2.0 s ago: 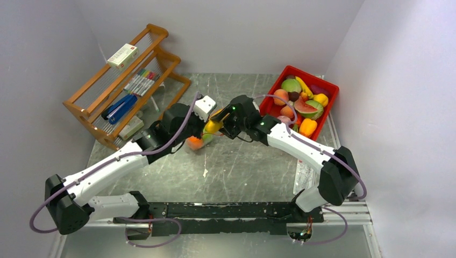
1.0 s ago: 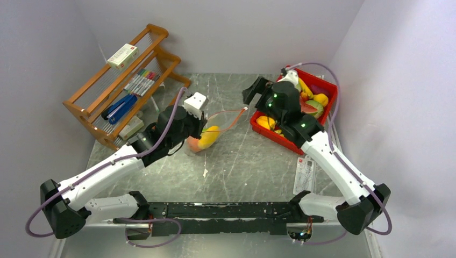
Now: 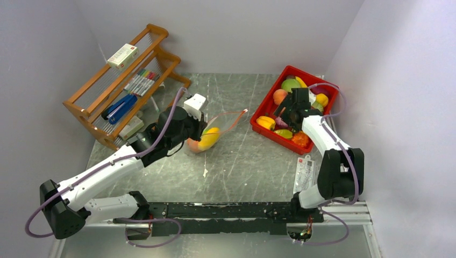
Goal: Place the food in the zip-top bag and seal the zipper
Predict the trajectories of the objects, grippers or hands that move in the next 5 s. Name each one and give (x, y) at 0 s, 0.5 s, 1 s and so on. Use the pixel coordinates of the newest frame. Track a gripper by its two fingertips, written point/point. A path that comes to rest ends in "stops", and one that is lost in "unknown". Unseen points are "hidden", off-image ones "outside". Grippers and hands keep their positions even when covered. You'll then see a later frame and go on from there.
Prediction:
purple onion: (283, 122) hidden hidden hidden hidden hidden (284, 118) (284, 118) (284, 117) (284, 114) (273, 107)
robot's right gripper: (277, 115)/(289, 124) (269, 118)/(276, 130) (267, 117)/(272, 128) (264, 112)/(272, 128) (264, 113)/(270, 126) (268, 110)/(278, 123) (276, 103)/(293, 109) (277, 116)/(294, 118) (276, 120)/(292, 121) (277, 114)/(292, 117) (266, 110)/(282, 112)

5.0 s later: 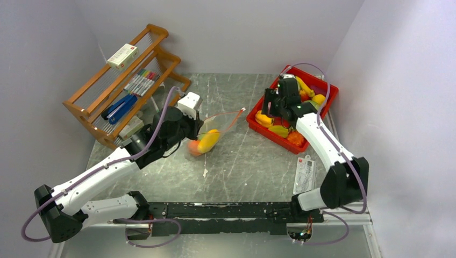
purple onion: (271, 106) (241, 103) (217, 124) (216, 121) (220, 125) (222, 127) (223, 129) (225, 131) (225, 129) (224, 130) (219, 129)
robot's left gripper: (202, 121)/(204, 122) (204, 121)/(205, 121) (204, 121)/(206, 122) (205, 121)/(206, 121) (201, 119)/(212, 126) (202, 124)/(210, 130) (202, 123)/(210, 130) (215, 122)/(223, 130) (219, 123)/(220, 124) (207, 110)/(209, 111) (197, 108)/(198, 109)
robot's right gripper: (264, 109)/(281, 111) (235, 106)/(249, 105) (212, 127)/(224, 123) (210, 124)/(224, 122) (210, 125)/(224, 124) (211, 122)/(230, 123) (221, 116)/(239, 120) (238, 117)/(256, 125) (244, 118)/(262, 126) (258, 103)/(279, 112) (274, 103)/(293, 109)

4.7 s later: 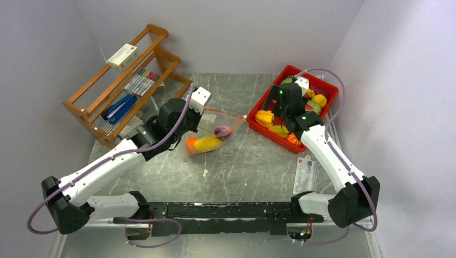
yellow mango: (207, 144) (200, 137) (204, 146) (204, 150) (204, 150) (204, 150) (204, 150) (204, 150) (205, 150) (205, 150) (207, 154)
small green fruit: (203, 135) (201, 125) (203, 136) (202, 138) (202, 138) (202, 138) (202, 139) (202, 139) (202, 139) (202, 139) (206, 143)
purple onion: (222, 133) (215, 126) (219, 134) (219, 139) (219, 139) (219, 139) (219, 140) (219, 140) (219, 139) (219, 139) (222, 145)
watermelon slice: (304, 106) hidden (304, 106) (303, 106) (303, 106) (303, 106) (305, 103) (299, 102) (278, 107) (256, 113) (235, 126)
robot's left gripper: (200, 111)/(201, 112) (197, 110)/(198, 111) (199, 120)/(200, 121) (201, 127)/(202, 127) (201, 127)/(202, 128) (201, 128)/(202, 128) (201, 128)/(202, 129) (201, 128)/(202, 129) (201, 128)/(202, 128) (203, 126)/(204, 127) (204, 123)/(205, 124)
robot's right gripper: (267, 103)/(288, 111) (283, 106)/(301, 113) (304, 104)/(314, 116) (306, 107)/(312, 119) (304, 107)/(308, 115) (304, 107)/(307, 112) (308, 105)/(311, 110) (303, 103)/(307, 108) (277, 105)/(282, 107) (262, 112)/(267, 110) (248, 122)/(252, 118)

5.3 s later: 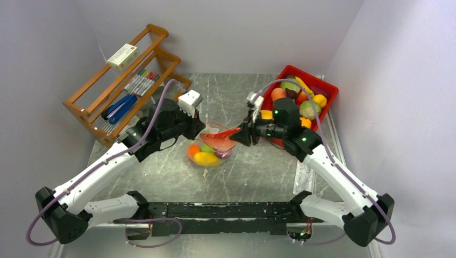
clear zip-top bag: (211, 145) (209, 145) (207, 145) (206, 143) (203, 136) (205, 143) (205, 144) (206, 145) stops
yellow mango: (207, 159) (204, 158) (207, 158) (203, 156) (198, 150) (200, 156) (200, 157) (200, 157) (200, 158) stops
orange fruit: (195, 152) (194, 149) (193, 150) (189, 150) (183, 145) (185, 151) (185, 152) stops
purple onion: (223, 151) (221, 152) (221, 150) (219, 147) (214, 139) (216, 144) (216, 145) (216, 146) (217, 147) stops
watermelon slice: (220, 140) (213, 146) (207, 143) (203, 140) (198, 134) (200, 139) (200, 140) (201, 140) stops
robot's left gripper: (205, 125)/(206, 126) (206, 126)/(207, 127) (204, 126)/(205, 127) (198, 122)/(199, 123) (194, 117)/(195, 117) (196, 126)/(197, 126) (196, 129)/(197, 129) stops
robot's right gripper: (231, 136)/(234, 131) (214, 144)/(218, 138) (213, 147)/(221, 135) (214, 126)/(226, 113) (254, 95)/(271, 93) (270, 104)/(288, 105) (280, 108)/(296, 110) (280, 111)/(295, 113) (278, 109)/(295, 111) (278, 110)/(291, 111) (279, 107)/(292, 108)

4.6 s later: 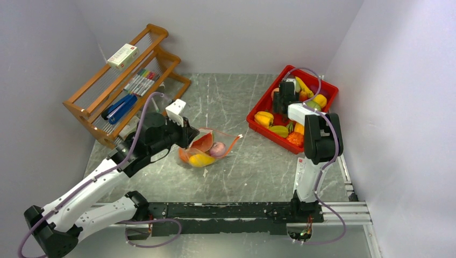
peach: hidden hidden hidden (267, 106) (243, 112) (221, 131) (211, 139) (212, 143) (204, 152) stops
robot's right gripper: (279, 109)/(291, 110) (279, 106)/(291, 107) (272, 105)/(285, 106) (259, 105)/(272, 105) (237, 118)/(247, 115) (217, 138)/(225, 133) (207, 146)/(217, 141) (204, 146)/(217, 140) (203, 143)/(216, 136) (227, 106)/(242, 104) (264, 103)/(280, 103)

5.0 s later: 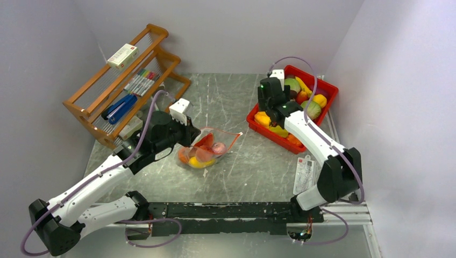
dark maroon fruit: (291, 93) hidden hidden hidden hidden hidden hidden (269, 96) (246, 106) (226, 124) (210, 142)
robot's right gripper: (266, 103)/(282, 103) (282, 97)/(295, 96) (290, 91)/(303, 90) (286, 93)/(299, 93) (286, 94)/(296, 94) (286, 96)/(296, 96) (284, 94)/(295, 95) (270, 97)/(280, 98) (242, 106)/(250, 104) (221, 126)/(227, 119) (204, 144)/(210, 136)

